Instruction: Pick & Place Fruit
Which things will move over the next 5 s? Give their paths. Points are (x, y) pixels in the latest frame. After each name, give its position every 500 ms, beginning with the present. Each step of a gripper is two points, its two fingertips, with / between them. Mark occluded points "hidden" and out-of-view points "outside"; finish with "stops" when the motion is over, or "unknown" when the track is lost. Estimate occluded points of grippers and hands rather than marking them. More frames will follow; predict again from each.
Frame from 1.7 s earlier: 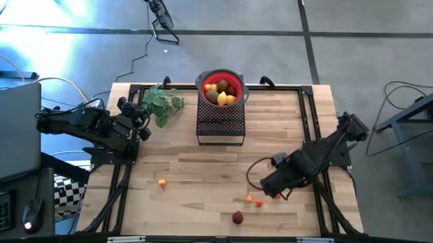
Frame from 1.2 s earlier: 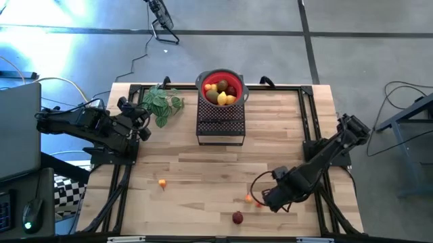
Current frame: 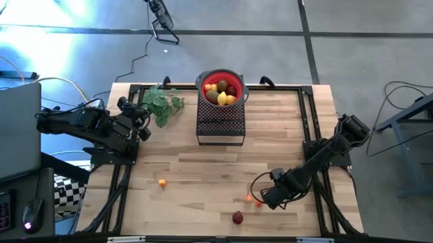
small red-orange cherry: hidden hidden hidden hidden hidden hidden hidden hidden (237, 150) (233, 130) (230, 103)
robot's right gripper: (277, 196)/(283, 194) (276, 195)/(282, 193) (276, 195)/(282, 193) (277, 196)/(280, 195) (277, 196)/(280, 195) (279, 196)/(279, 196) (278, 196)/(278, 196) (267, 179)/(267, 179) (246, 154)/(246, 154) (237, 131)/(237, 131) (236, 102)/(236, 102)

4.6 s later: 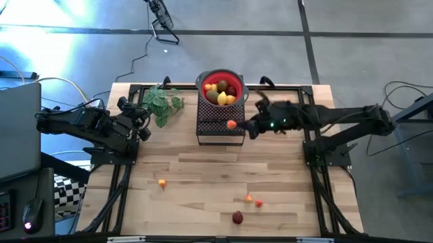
small red-orange cherry: (231, 125) (229, 100) (225, 89) (227, 84) (228, 83) stops
robot's right gripper: (237, 125)/(237, 125) (235, 100)/(235, 100) (229, 87)/(230, 87) (233, 85)/(233, 85) (234, 82)/(234, 82) (232, 84)/(232, 84) (231, 84)/(232, 83) (231, 81)/(236, 76) (232, 89)/(234, 86) (235, 114)/(237, 112) (236, 132)/(237, 129)

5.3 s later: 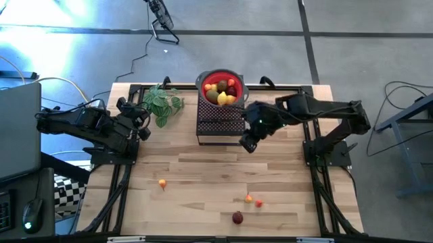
robot's right gripper: (242, 141)/(243, 139) (252, 157)/(254, 155) (259, 173)/(262, 172) (272, 198)/(275, 198) (267, 204)/(270, 205) (269, 207)/(272, 207) (261, 210)/(264, 210) (264, 205)/(267, 205) (262, 205)/(265, 205) (260, 205)/(263, 205) (258, 202)/(261, 202)

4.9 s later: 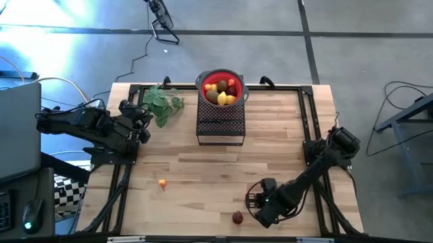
small red cherry: hidden hidden hidden hidden hidden hidden hidden (257, 199) (247, 176) (238, 153) (231, 121)
robot's right gripper: (258, 201)/(261, 201) (259, 204)/(262, 204) (259, 204)/(262, 204) (259, 204)/(262, 204) (258, 202)/(261, 202) (259, 203)/(262, 203) (261, 203)/(261, 203) (261, 202)/(261, 202) (256, 192)/(256, 192) (245, 162)/(246, 162) (234, 119)/(234, 119)

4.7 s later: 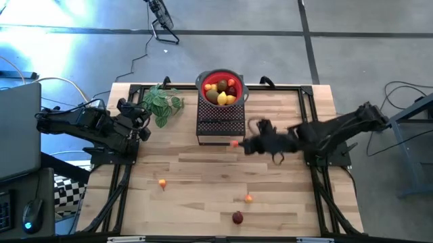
small red cherry: (234, 144) (229, 106) (231, 88) (229, 86) (230, 85) (234, 87) (232, 90) (232, 91) (233, 92) stops
robot's right gripper: (240, 145)/(240, 145) (234, 107)/(234, 107) (236, 90)/(236, 90) (232, 90)/(232, 90) (232, 88)/(232, 88) (234, 92)/(234, 92) (235, 90)/(235, 90) (234, 91)/(236, 90) (231, 93)/(235, 91) (225, 112)/(226, 110) (223, 138)/(225, 137)

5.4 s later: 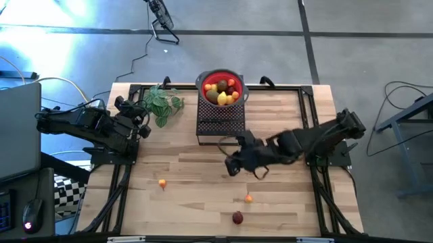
robot's right gripper: (228, 158)/(230, 157) (241, 181)/(242, 181) (249, 198)/(249, 198) (256, 204)/(256, 204) (251, 201)/(255, 201) (248, 198)/(257, 199) (246, 200)/(254, 201) (244, 197)/(252, 198) stops

